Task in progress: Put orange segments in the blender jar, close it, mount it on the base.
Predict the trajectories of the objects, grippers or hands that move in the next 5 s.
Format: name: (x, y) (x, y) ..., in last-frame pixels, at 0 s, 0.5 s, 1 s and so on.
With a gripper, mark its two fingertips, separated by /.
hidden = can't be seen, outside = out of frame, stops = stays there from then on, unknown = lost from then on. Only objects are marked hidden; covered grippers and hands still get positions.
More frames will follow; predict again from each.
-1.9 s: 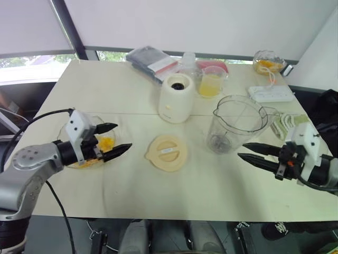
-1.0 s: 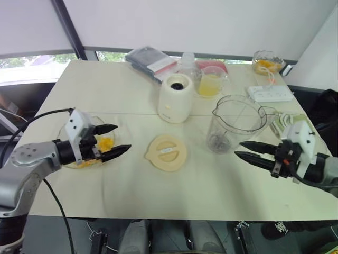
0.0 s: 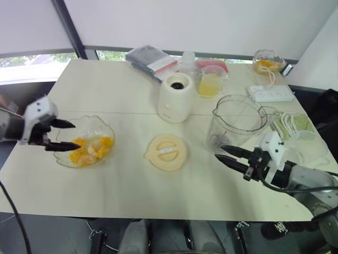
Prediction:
orange segment: (104, 149) (104, 149) (104, 149) (104, 148) (104, 147) (103, 146) (103, 144) (103, 144) (103, 144) (106, 142) (106, 142)
left gripper: (76, 126)/(81, 147) (89, 131)/(95, 148) (98, 134)/(104, 150) (100, 136)/(107, 151) (98, 137)/(107, 152) (94, 137)/(105, 151) (97, 143)/(100, 145) (97, 142)/(101, 145) (94, 139)/(103, 146) (97, 138)/(108, 144) (107, 132)/(116, 138)
right gripper: (220, 147)/(214, 155) (221, 152)/(215, 159) (222, 154)/(215, 161) (221, 155)/(214, 163) (218, 159)/(210, 166) (215, 161)/(208, 168) (214, 160)/(207, 167) (213, 159)/(206, 166) (213, 158)/(206, 166) stops

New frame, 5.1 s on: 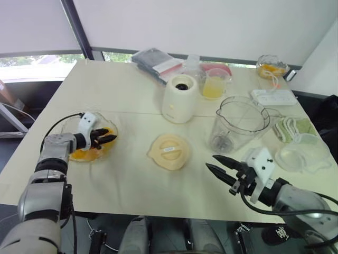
orange segment: (106, 142) (105, 142) (105, 142) (106, 142) (105, 142) (104, 140) (101, 137) (100, 118) (144, 93) (196, 67) (222, 84)
left gripper: (109, 130)/(117, 137) (109, 132)/(115, 139) (108, 134)/(113, 141) (103, 135)/(109, 143) (104, 137)/(110, 144) (104, 138)/(107, 139) (102, 133)/(105, 135) (105, 116)/(106, 117) (149, 91)/(151, 93) (202, 65)/(204, 67) (233, 74)/(235, 79)
right gripper: (212, 156)/(205, 163) (212, 155)/(205, 163) (212, 155)/(205, 162) (212, 155)/(205, 162) (212, 155)/(205, 162) (212, 154)/(204, 162) (210, 153)/(203, 161) (212, 153)/(206, 161) (219, 154)/(212, 161) (227, 154)/(220, 160) (233, 161)/(225, 166)

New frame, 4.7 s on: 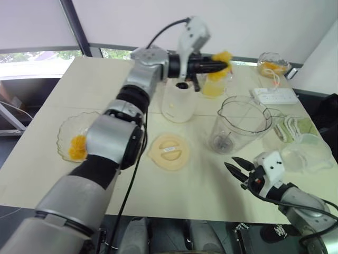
orange segment: (220, 66) (223, 97) (226, 128) (228, 147) (228, 147) (229, 147) (229, 147) (227, 147) (227, 147) (227, 146) (224, 145)
translucent plastic measuring cup: (305, 154) (305, 154) (305, 154) (305, 154) (304, 152) (305, 154) (305, 153) (302, 151) (301, 151) (300, 150) (298, 148)
left gripper: (227, 64)/(228, 66) (237, 81)/(239, 89) (246, 97)/(250, 112) (250, 93)/(258, 112) (242, 58)/(259, 79) (212, 93)/(222, 113) (191, 124)/(198, 144) (185, 124)/(193, 144) (183, 126)/(192, 146) (181, 126)/(191, 145) (181, 123)/(191, 142)
right gripper: (231, 157)/(224, 162) (234, 163)/(226, 168) (237, 169)/(228, 173) (241, 172)/(232, 175) (247, 169)/(238, 173) (299, 169)/(292, 172) (333, 171)/(324, 174) (335, 169)/(315, 175) (335, 163)/(313, 169) (335, 156)/(315, 161) (334, 150)/(314, 156)

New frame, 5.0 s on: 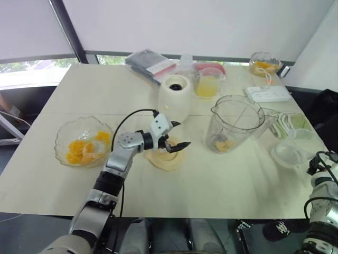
orange segment: (224, 145) (225, 145) (226, 146) (227, 146) (227, 146) (228, 146) (229, 146) (230, 146) (231, 147) (231, 146) (228, 145)
translucent plastic measuring cup: (298, 148) (301, 148) (311, 140) (318, 112) (325, 85) (311, 85) (297, 85) (299, 91) (313, 92) (327, 107) (320, 143)
left gripper: (181, 123)/(191, 142) (181, 121)/(191, 140) (182, 120)/(192, 139) (188, 117)/(199, 136) (194, 114)/(205, 133) (195, 111)/(207, 131) (196, 108)/(208, 127) (195, 107)/(208, 126) (194, 107)/(207, 126) (191, 108)/(203, 127) (186, 111)/(199, 130)
right gripper: (334, 150)/(314, 156) (330, 147)/(319, 151) (334, 141)/(330, 142) (336, 117)/(334, 119) (337, 93)/(337, 95) (326, 89)/(322, 92) (314, 84)/(311, 88) (316, 92)/(312, 96) (324, 100)/(320, 104) outside outside

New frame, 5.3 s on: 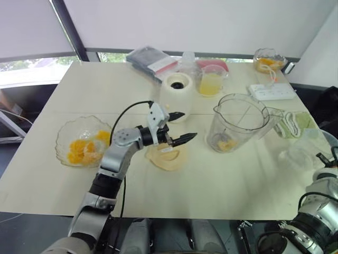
left gripper: (185, 114)/(198, 133) (184, 113)/(197, 132) (184, 114)/(196, 134) (185, 115)/(198, 135) (186, 114)/(198, 134) (184, 112)/(195, 132) (179, 121)/(185, 141) (174, 131)/(175, 150) (171, 140)/(167, 158) (172, 141)/(171, 158) (173, 142)/(175, 159)
right gripper: (335, 151)/(331, 153) (331, 152)/(324, 155) (335, 156)/(315, 162) (336, 160)/(314, 163) (334, 164)/(311, 165) (318, 167)/(289, 162) (289, 162)/(262, 164) (261, 156)/(236, 166) (238, 152)/(215, 167) stops

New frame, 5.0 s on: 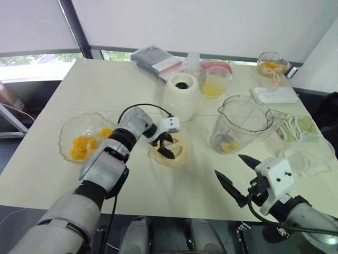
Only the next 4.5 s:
beige blender lid: (171, 150) (171, 148) (170, 147) (167, 145) (166, 139) (178, 121) (180, 118) (182, 116) stops
left gripper: (173, 142)/(175, 159) (171, 140)/(173, 153) (173, 140)/(174, 153) (172, 139)/(173, 146) (171, 133)/(171, 141) (183, 114)/(183, 123) (185, 112)/(185, 121) (187, 109)/(187, 118) stops
right gripper: (238, 155)/(214, 170) (236, 154)/(213, 169) (237, 154)/(213, 169) (241, 153)/(216, 168) (254, 152)/(227, 161) (278, 153)/(250, 152) (280, 145)/(254, 145) (282, 138)/(258, 137) (282, 131)/(259, 129) (280, 126)/(257, 123)

